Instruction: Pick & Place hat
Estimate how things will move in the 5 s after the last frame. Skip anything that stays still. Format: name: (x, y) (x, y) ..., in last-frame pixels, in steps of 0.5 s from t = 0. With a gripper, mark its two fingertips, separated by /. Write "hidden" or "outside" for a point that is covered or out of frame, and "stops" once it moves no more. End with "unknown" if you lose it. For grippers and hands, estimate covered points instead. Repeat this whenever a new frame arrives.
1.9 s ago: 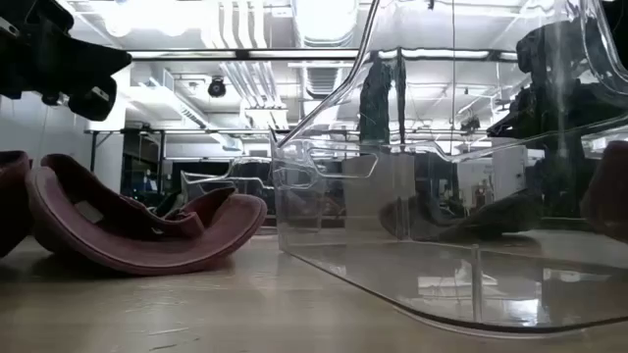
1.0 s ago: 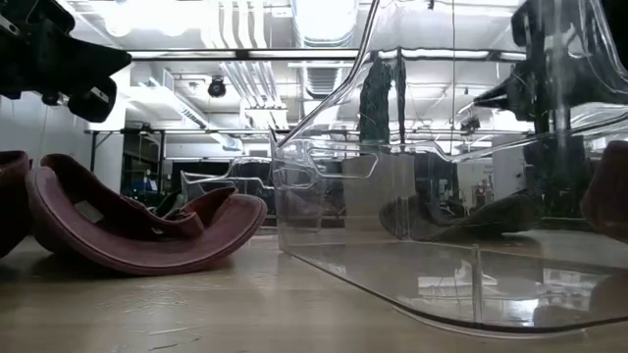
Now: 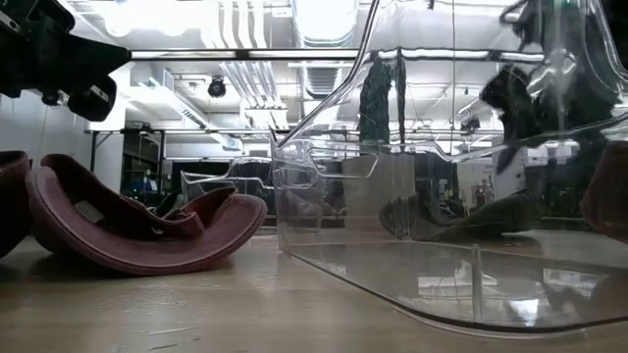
dark green visor hat: (461, 216) (457, 214) (457, 214) (437, 153) (432, 38) (432, 54) (455, 117) (467, 199) (469, 216) stops
robot's left gripper: (123, 65)/(123, 65) (123, 65)/(123, 65) (123, 67)/(123, 67) (123, 67)/(123, 67) (123, 69)/(123, 69) (123, 69)/(123, 69) (123, 20)/(123, 19) outside (145, 40)/(145, 37) (145, 57)/(151, 33) (115, 93)/(133, 76)
robot's right gripper: (503, 177)/(540, 201) (479, 191)/(508, 217) (488, 210)/(498, 219) (484, 146)/(485, 147) (490, 10)/(490, 11) (510, 48)/(510, 49) (505, 61)/(506, 66) outside/(531, 21) outside/(464, 19) outside/(458, 27) outside/(455, 34)

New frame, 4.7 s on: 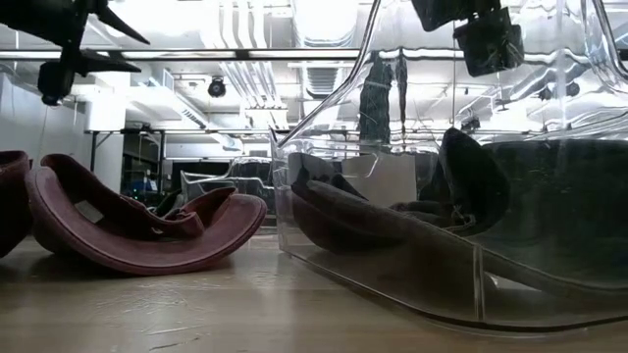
dark green visor hat: (152, 210) (152, 210) (152, 210) (152, 210) (152, 210) (152, 210) (151, 210) (149, 211) (155, 171) (195, 113) (239, 65)
robot's left gripper: (143, 65)/(152, 43) (65, 119)/(94, 108) (88, 130)/(115, 120) (90, 154)/(119, 148) (117, 166)/(146, 160) (85, 196)/(117, 192) (86, 210)/(117, 204) (110, 208)/(112, 207) (113, 156)/(114, 156) (167, 94)/(167, 94) (217, 43)/(218, 43)
robot's right gripper: outside/(455, 31) outside/(449, 41) (428, 6)/(441, 49) (427, 7)/(439, 51) (428, 6)/(434, 51) (422, 13)/(428, 56) (416, 6)/(421, 50) (414, 3)/(418, 47) (414, 2)/(417, 46) (411, 6)/(413, 49) outside

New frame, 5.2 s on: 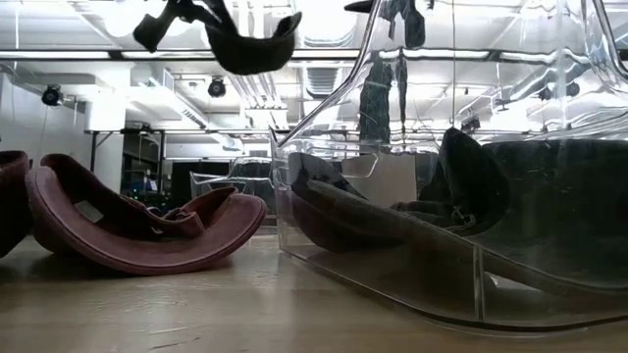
dark green visor hat: (252, 46) (280, 40) (278, 29) (277, 21) (289, 24) (292, 35) (337, 56) (381, 77) (421, 101) (441, 141) (453, 165)
robot's left gripper: (230, 32)/(231, 31) (256, 26)/(256, 25) (266, 22)/(266, 21) (265, 12)/(267, 10) outside outside outside outside outside outside outside
robot's right gripper: outside/(345, 7) outside/(342, 16) (325, 4)/(329, 24) (328, 12)/(328, 13) (344, 27)/(344, 27) (375, 22)/(376, 22) outside (529, 7)/(530, 9) (574, 48)/(591, 59) outside/(516, 17) outside

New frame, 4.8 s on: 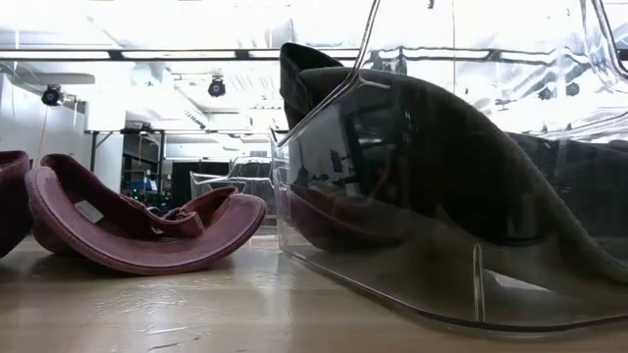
dark green visor hat: (469, 220) (469, 220) (469, 220) (469, 220) (469, 220) (469, 220) (462, 216) stops
dark green visor hat: (453, 165) (453, 165) (453, 165) (453, 165) (453, 165) (453, 165) (446, 176) (442, 184) stops
maroon visor hat: hidden hidden hidden hidden hidden hidden hidden hidden hidden (381, 2) (327, 12)
clear plastic bin: (461, 172) (461, 172) (461, 172) (461, 172) (461, 172) (461, 172) (451, 172) (446, 173) stops
robot's right gripper: outside outside outside outside outside outside outside outside outside outside (357, 11)/(358, 11)

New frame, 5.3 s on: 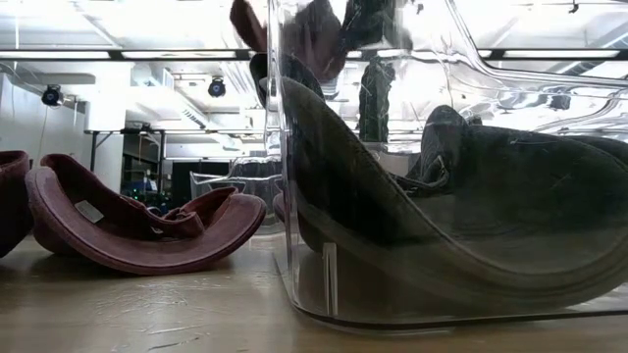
maroon visor hat: (299, 41) (275, 110) (263, 159) (258, 200) (257, 203) (256, 206) stops
robot's left gripper: outside outside outside outside outside outside outside outside (110, 43)/(142, 16) (47, 129)/(98, 114) (37, 157)/(89, 145)
robot's right gripper: (334, 52)/(334, 52) (307, 113)/(307, 113) (303, 148)/(304, 148) (284, 137)/(295, 147) (266, 87)/(283, 111) (223, 83)/(245, 112) (283, 68)/(299, 91) (320, 36)/(320, 36) (350, 6)/(350, 6) outside outside

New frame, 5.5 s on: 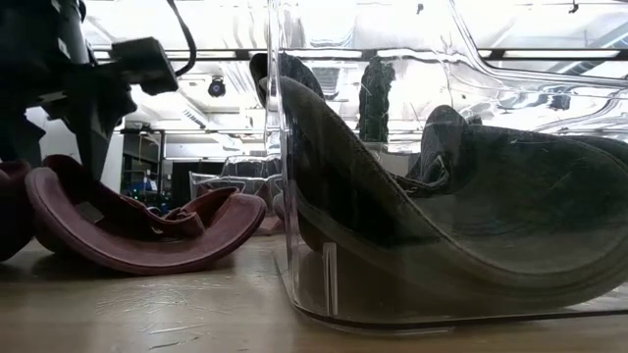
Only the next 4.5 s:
maroon visor hat: (143, 220) (129, 221) (165, 131) (193, 76) (215, 37) (232, 4) (245, 16) (256, 66) (255, 137) (254, 181)
robot's left gripper: (43, 181)/(94, 168) (63, 190)/(66, 189) (117, 106)/(118, 106) (159, 23)/(160, 23) outside outside outside outside outside outside
robot's right gripper: outside outside (355, 2)/(355, 2) outside outside outside (274, 7)/(275, 8) (302, 63)/(302, 63) (295, 128)/(296, 129) (290, 135)/(297, 141)

